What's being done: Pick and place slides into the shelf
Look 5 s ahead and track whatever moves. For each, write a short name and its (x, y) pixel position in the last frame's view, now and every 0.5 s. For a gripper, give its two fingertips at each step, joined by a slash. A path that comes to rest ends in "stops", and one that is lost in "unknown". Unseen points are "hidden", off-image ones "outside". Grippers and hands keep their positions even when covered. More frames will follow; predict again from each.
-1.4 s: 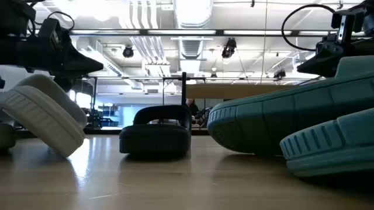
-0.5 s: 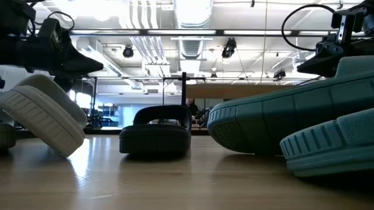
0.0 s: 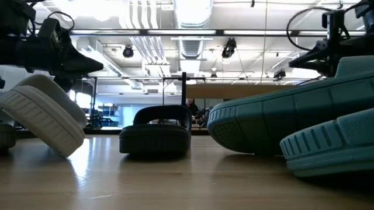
teal slide sandal: (304, 111) (304, 111) (304, 111) (304, 111) (304, 111) (304, 111) (306, 98) (282, 70) (241, 30) (244, 30) (265, 55)
teal slide sandal: (339, 145) (339, 145) (339, 145) (339, 145) (339, 145) (339, 145) (341, 127) (341, 126) (340, 136) (339, 141) (339, 141)
robot's right gripper: (289, 65)/(289, 65) (279, 20)/(279, 20) (278, 65)/(278, 65) (284, 50)/(287, 52) (308, 46)/(331, 49) (320, 81)/(349, 76) outside (324, 87)/(324, 87) (214, 7)/(214, 7) (239, 36)/(239, 35) (254, 56)/(254, 56)

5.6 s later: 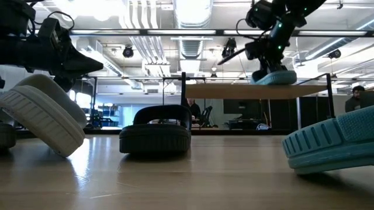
teal slide sandal: (339, 141) (339, 141) (339, 141) (339, 141) (339, 141) (339, 142) (341, 149) (330, 131) (311, 96) (254, 56) (215, 26)
robot's left gripper: (101, 72)/(101, 72) (101, 72)/(101, 72) (101, 72)/(101, 72) (101, 72)/(101, 72) (101, 72)/(101, 72) (101, 72)/(101, 72) (101, 72)/(101, 72) (101, 73)/(101, 73) (101, 73)/(101, 73) (104, 50)/(104, 50) (91, 15)/(91, 15)
robot's right gripper: (261, 80)/(261, 79) (259, 69)/(257, 62) (265, 65)/(264, 59) (329, 22)/(330, 39) outside outside outside outside (370, 56)/(365, 71) (208, 5)/(210, 8) outside

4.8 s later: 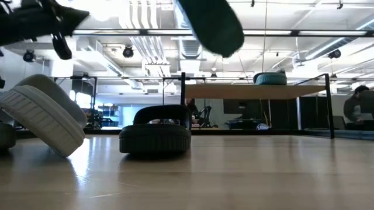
teal slide sandal: (210, 17) (221, 38) (217, 58) (217, 71) (220, 73) (223, 76) (225, 78) (225, 78) (226, 78) (233, 79) (233, 79)
robot's left gripper: (94, 15)/(94, 15) (105, 24)/(105, 24) (135, 24)/(135, 24) (149, 32)/(149, 32) (152, 33)/(152, 33) (179, 32)/(179, 32) (192, 51)/(192, 51) (196, 69)/(196, 69) (204, 76)/(204, 76) (217, 74)/(217, 74) (215, 51)/(215, 51)
robot's right gripper: outside (223, 28)/(221, 26) (212, 50)/(211, 47) (216, 68)/(214, 62) (239, 71)/(239, 64) (249, 40)/(260, 41) (278, 28)/(290, 30) (292, 51)/(305, 52) (266, 55)/(272, 56) (268, 63)/(272, 63) (254, 71)/(258, 71)

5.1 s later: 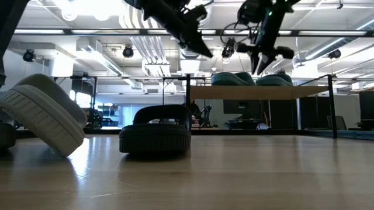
teal slide sandal: (274, 80) (274, 80) (274, 80) (274, 80) (274, 80) (274, 80) (274, 80) (274, 80) (275, 80) (278, 79) (281, 76)
robot's left gripper: (209, 57)/(209, 57) (202, 74)/(202, 74) (217, 79)/(217, 79) (215, 75)/(215, 75) (196, 63)/(196, 63) (182, 55)/(182, 55) (161, 57)/(161, 57) (150, 60)/(150, 60) (148, 64)/(148, 64) stops
robot's right gripper: (253, 76)/(256, 76) (245, 77)/(248, 77) (253, 71)/(257, 71) (267, 70)/(273, 68) (260, 67)/(266, 66) (255, 68)/(264, 69) (265, 67)/(270, 71) (271, 68)/(275, 72) (268, 76)/(271, 78) (262, 75)/(262, 75) (265, 70)/(265, 70)

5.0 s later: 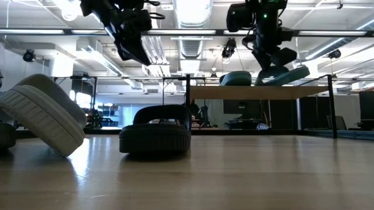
teal slide sandal: (281, 76) (279, 77) (279, 79) (277, 79) (276, 79) (272, 80) stops
robot's left gripper: (149, 63)/(149, 63) (149, 63)/(149, 63) (149, 62)/(149, 62) (155, 61)/(155, 61) (156, 63)/(156, 63) (156, 63)/(156, 63) (166, 57)/(166, 57) (194, 58)/(194, 58) (181, 59)/(181, 59) (144, 48)/(144, 48) (133, 48)/(133, 48)
robot's right gripper: (265, 70)/(265, 70) (262, 66)/(264, 67) (260, 61)/(263, 62) (274, 68)/(276, 68) (282, 79)/(283, 78) (266, 71)/(268, 71) (289, 61)/(290, 61) (288, 71)/(289, 71) (276, 66)/(278, 66) (225, 31)/(226, 32) (223, 30)/(224, 31)

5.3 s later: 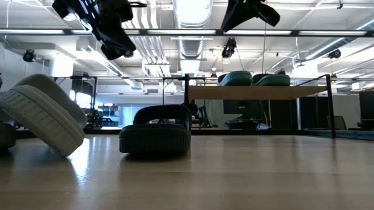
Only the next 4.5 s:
robot's left gripper: (134, 48)/(134, 48) (137, 45)/(137, 45) (137, 45)/(137, 45) (137, 45)/(137, 45) (137, 45)/(137, 45) (137, 45)/(137, 45) (131, 41)/(131, 41) (118, 51)/(118, 51) (100, 58)/(100, 58) (87, 63)/(87, 63)
robot's right gripper: (223, 30)/(224, 31) (223, 30)/(224, 31) (224, 32)/(225, 33) (224, 33)/(225, 33) (223, 32)/(224, 33) (209, 10)/(210, 12) (194, 25)/(195, 27) (194, 50)/(195, 58) (174, 94)/(178, 92) (169, 98)/(172, 94)

